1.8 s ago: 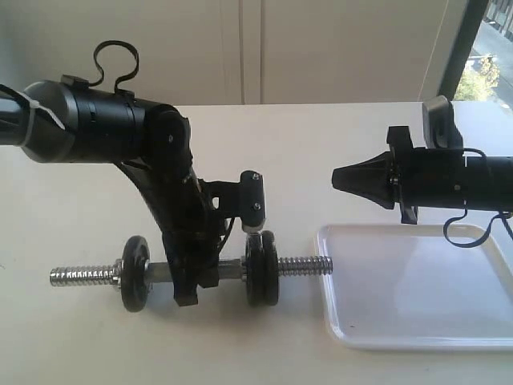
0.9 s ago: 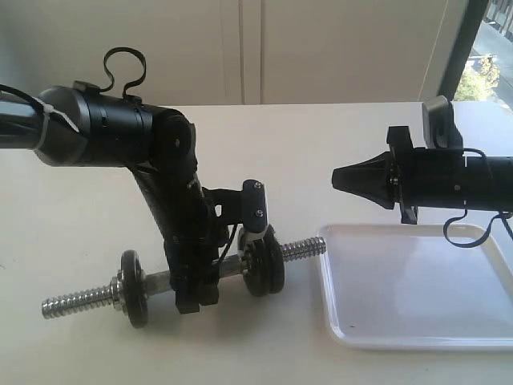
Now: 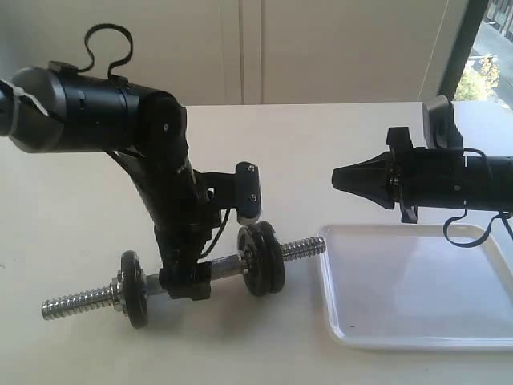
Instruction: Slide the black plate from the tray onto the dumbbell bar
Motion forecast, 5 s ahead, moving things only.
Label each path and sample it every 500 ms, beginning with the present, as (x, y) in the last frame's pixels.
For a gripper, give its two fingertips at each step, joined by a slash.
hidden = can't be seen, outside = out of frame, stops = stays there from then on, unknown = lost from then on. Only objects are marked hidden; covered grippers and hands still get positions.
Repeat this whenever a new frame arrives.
robot's left gripper: (207, 238)/(211, 296) (147, 159)/(149, 162) outside outside outside outside outside outside outside outside outside
robot's right gripper: (329, 179)/(329, 179) (331, 166)/(331, 166) (378, 86)/(378, 86) (428, 163)/(428, 163) (420, 178)/(420, 178) stops

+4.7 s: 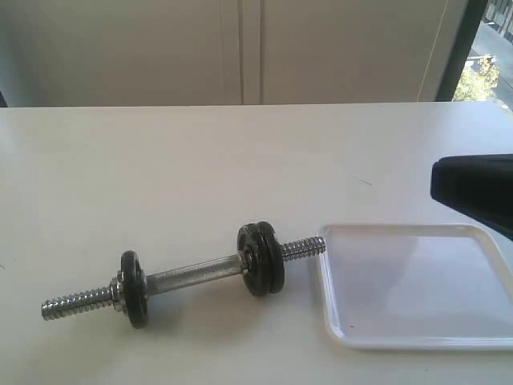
robot's right gripper: (419, 181)/(419, 181) (420, 182)/(420, 182) (420, 182)/(420, 182) (420, 182)/(420, 182) (420, 182)/(420, 182) (493, 205)/(493, 205) (484, 266)/(484, 265) (432, 358)/(432, 358) (427, 361)/(427, 361) outside outside

